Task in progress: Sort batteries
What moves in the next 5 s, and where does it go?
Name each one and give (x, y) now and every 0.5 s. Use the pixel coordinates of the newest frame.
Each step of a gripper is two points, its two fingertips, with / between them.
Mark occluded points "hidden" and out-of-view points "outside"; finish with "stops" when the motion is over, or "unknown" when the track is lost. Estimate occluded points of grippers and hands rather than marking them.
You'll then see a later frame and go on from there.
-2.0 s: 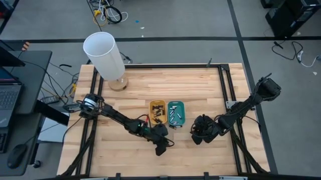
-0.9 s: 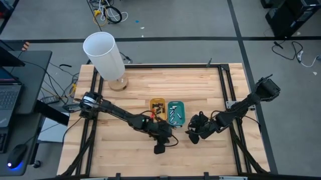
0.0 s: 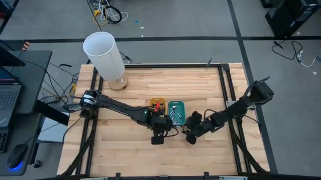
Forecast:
teal tray: (176, 114) (174, 109) (172, 107) stops
silver battery: (179, 127) (179, 127) (178, 126) (178, 126) (178, 126) (178, 126) (175, 129) (172, 110) (173, 108) (173, 106) (174, 105)
robot's left gripper: (163, 129)/(163, 130) (157, 124)/(158, 125) (148, 122)/(148, 122) (146, 123)/(146, 123) (148, 123)/(149, 123) (148, 123)/(148, 123) (153, 124)/(153, 124) (154, 124)/(154, 124) (160, 126)/(160, 126) (157, 125)/(159, 129) (156, 125)/(157, 128)
robot's right gripper: (182, 132)/(184, 125) (179, 128)/(180, 121) (177, 126)/(178, 119) (180, 132)/(179, 125) (179, 131)/(178, 124) (178, 126)/(178, 125) (174, 130)/(174, 129) (172, 111)/(172, 111) (172, 104)/(173, 102) (176, 114)/(178, 107) (181, 132)/(181, 125)

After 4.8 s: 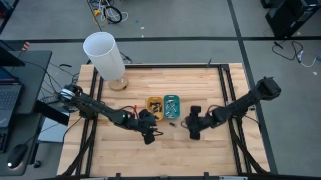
black and copper battery: (173, 125) (172, 126) (172, 127) (168, 126) (166, 125) (166, 126) (165, 126) (165, 125) (165, 126) (161, 116) (157, 107)
robot's left gripper: (157, 126)/(158, 129) (153, 126)/(154, 130) (154, 128)/(154, 131) (162, 126)/(162, 131) (163, 121)/(164, 129) (164, 120)/(164, 128) (165, 121)/(165, 129) (165, 123)/(165, 125) (165, 124)/(165, 126) (162, 113)/(163, 115) (155, 107)/(155, 109)
robot's right gripper: (185, 126)/(185, 119) (177, 133)/(177, 126) (174, 129)/(174, 126) (170, 129)/(170, 128) (168, 124)/(168, 123) (169, 128)/(170, 127) (168, 128)/(168, 126) (167, 127)/(167, 126) (167, 127)/(167, 126) (165, 119)/(166, 115) (166, 113)/(168, 107)

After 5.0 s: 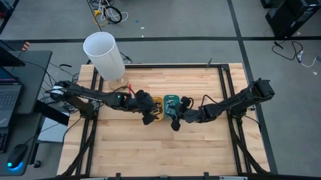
silver battery: (174, 105) (174, 105) (173, 106) (173, 107) (172, 108) (172, 109) (171, 111) stops
robot's left gripper: (155, 107)/(155, 109) (149, 106)/(149, 108) (149, 105)/(151, 107) (148, 103)/(152, 108) (144, 103)/(147, 108) (146, 104)/(149, 109) (145, 95)/(147, 98) (143, 103)/(144, 105) (146, 106)/(148, 108) (145, 108)/(147, 109) (145, 102)/(145, 102)
robot's right gripper: (166, 113)/(168, 107) (169, 110)/(172, 104) (173, 108)/(176, 101) (177, 107)/(180, 100) (180, 107)/(184, 100) (179, 115)/(181, 110) (185, 105)/(187, 99) (184, 110)/(186, 105) (179, 107)/(180, 103) (179, 107)/(181, 102) (180, 103)/(181, 99)

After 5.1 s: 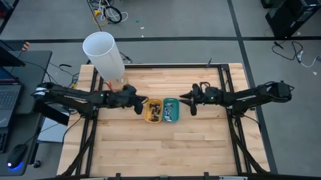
robot's left gripper: (146, 99)/(146, 99) (144, 87)/(144, 87) (128, 86)/(128, 86) (131, 101)/(131, 101) (131, 105)/(131, 105) (124, 105)/(124, 105) (121, 102)/(121, 102) (122, 103)/(122, 103) (119, 104)/(119, 104) (123, 104)/(123, 104) (126, 105)/(126, 105)
robot's right gripper: (179, 101)/(180, 97) (186, 88)/(186, 88) (207, 85)/(207, 85) (215, 88)/(215, 88) (211, 89)/(211, 89) (209, 89)/(209, 89) (203, 92)/(203, 92) (201, 100)/(201, 100) (206, 100)/(206, 100) (203, 101)/(203, 101) (201, 104)/(201, 104)

